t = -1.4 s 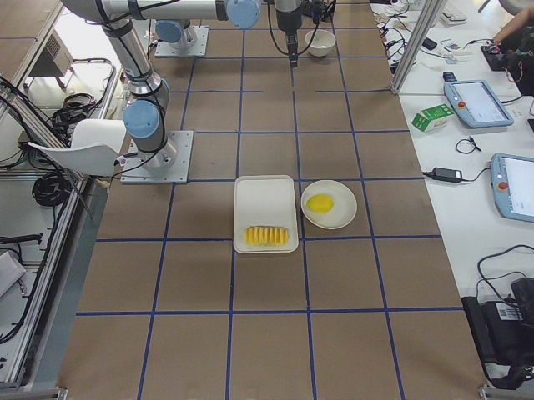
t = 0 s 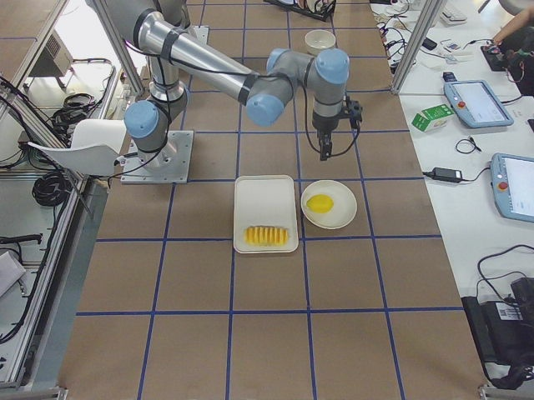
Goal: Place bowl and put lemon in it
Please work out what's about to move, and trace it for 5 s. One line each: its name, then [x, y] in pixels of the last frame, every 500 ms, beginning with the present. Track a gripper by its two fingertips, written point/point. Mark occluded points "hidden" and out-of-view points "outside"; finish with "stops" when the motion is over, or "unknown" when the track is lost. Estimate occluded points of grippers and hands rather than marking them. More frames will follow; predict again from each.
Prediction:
yellow lemon: [320, 203] [320, 203] [320, 203] [320, 203] [318, 178] [298, 142] [291, 111] [288, 82] [286, 63] [286, 63] [290, 67]
white bowl: [320, 42] [320, 42] [320, 42] [320, 42] [320, 42] [322, 42] [316, 53] [309, 66] [302, 76] [296, 81] [296, 81]
left gripper: [324, 161]/[327, 151] [325, 198]/[324, 188] [325, 205]/[323, 195] [324, 209]/[323, 199] [321, 184]/[321, 174] [300, 151]/[300, 139] [292, 120]/[293, 109] [289, 90]/[290, 79] [286, 71]/[288, 61] [286, 71]/[288, 61] [290, 74]/[291, 65]
right gripper: outside outside outside [318, 24]/[318, 17] [320, 39]/[320, 32] [322, 38]/[322, 34] [316, 48]/[316, 44] [308, 60]/[308, 57] [302, 70]/[302, 66] [296, 74]/[296, 70] outside

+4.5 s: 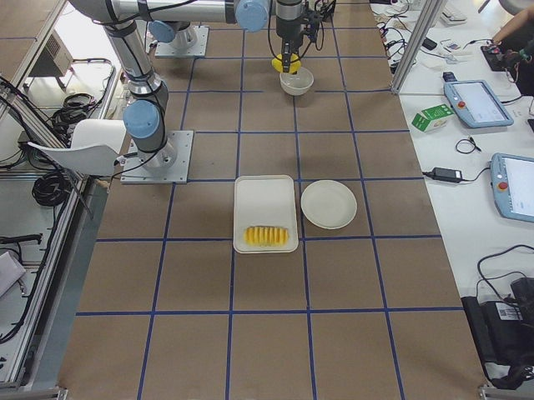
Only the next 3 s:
yellow lemon: [286, 63] [290, 67] [293, 71] [295, 74] [295, 78] [295, 82] [295, 82]
left gripper: [286, 71]/[288, 61] [290, 74]/[291, 65] [293, 78]/[294, 68] [296, 77]/[296, 68] [297, 73]/[298, 64] [299, 69]/[299, 61] [292, 65]/[292, 57]

